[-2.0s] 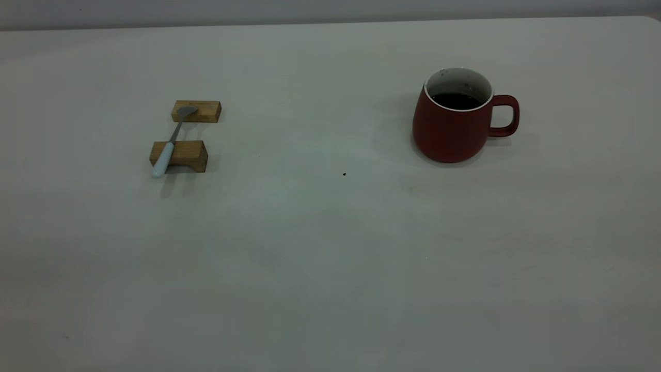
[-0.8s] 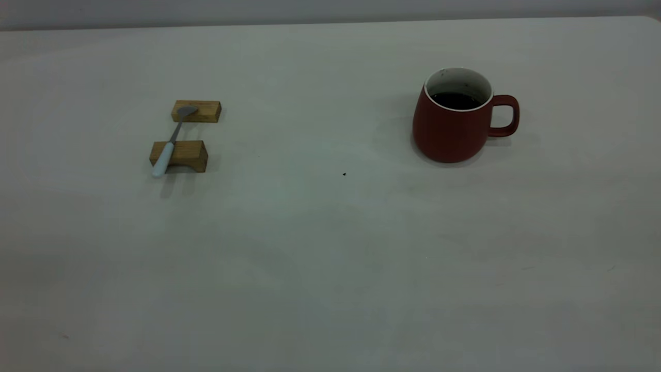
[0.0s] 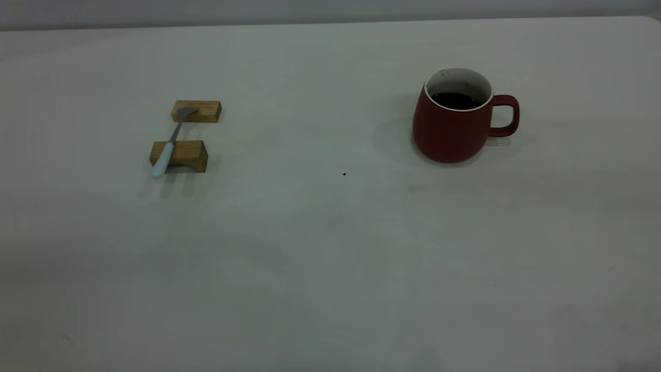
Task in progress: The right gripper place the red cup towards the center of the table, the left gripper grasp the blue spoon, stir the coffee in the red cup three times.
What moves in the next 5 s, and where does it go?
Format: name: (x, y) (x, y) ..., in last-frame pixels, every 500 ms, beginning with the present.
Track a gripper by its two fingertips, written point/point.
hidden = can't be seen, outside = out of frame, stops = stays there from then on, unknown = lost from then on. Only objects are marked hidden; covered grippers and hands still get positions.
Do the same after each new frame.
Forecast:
red cup of coffee: (462, 115) (462, 115) (462, 115) (462, 115) (454, 114) (365, 112) (324, 110) stops
robot's right gripper: outside outside (568, 123)/(579, 87) (531, 117)/(528, 79) (488, 128)/(484, 91) (393, 119)/(389, 81) (343, 101)/(343, 69) outside outside outside outside

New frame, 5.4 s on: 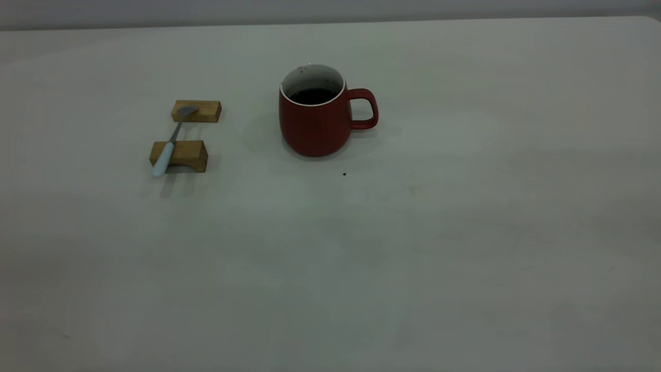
robot's left gripper: outside outside outside outside outside outside (30, 126)/(81, 122) (115, 161)/(160, 159) (133, 180)/(175, 177) (146, 185)/(179, 182) (159, 179)/(170, 177)

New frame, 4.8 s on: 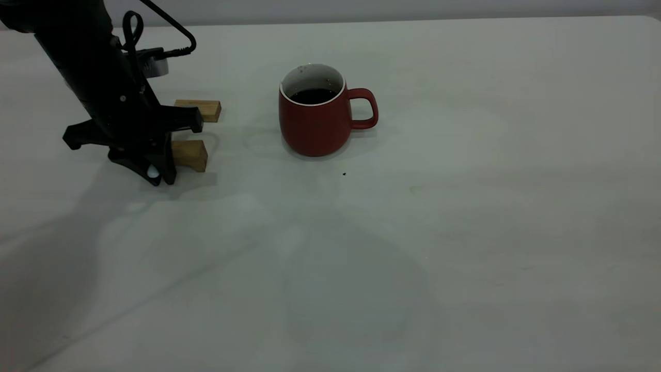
blue-handled spoon: (170, 142) (195, 94) (259, 20) (283, 6) (290, 13) (327, 49) (327, 64) (329, 68) (320, 78) (335, 70) (325, 76)
robot's left gripper: (161, 179)/(171, 178) (182, 148)/(192, 144) outside outside outside (370, 2)/outside (360, 46)/(357, 40) (365, 39)/(361, 33) (359, 61)/(357, 56) (361, 38)/(357, 33) (379, 52)/(378, 47)

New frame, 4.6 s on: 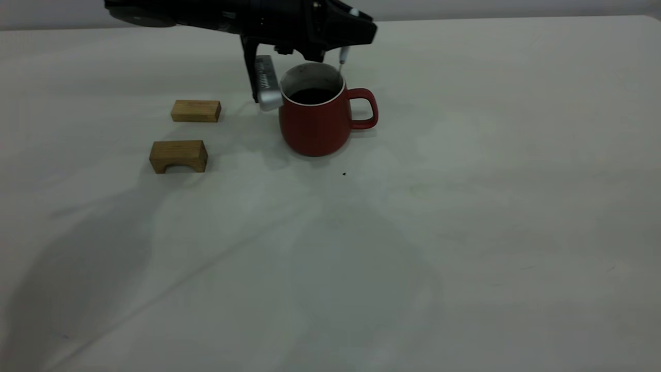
blue-handled spoon: (341, 67) (321, 79) (305, 79) (304, 76) (323, 91) (332, 98) stops
robot's left gripper: (373, 40)/(370, 34) (370, 58)/(369, 53) (338, 53)/(336, 49) (340, 50)/(339, 46) (341, 64)/(338, 49) (326, 46)/outside outside outside outside outside outside

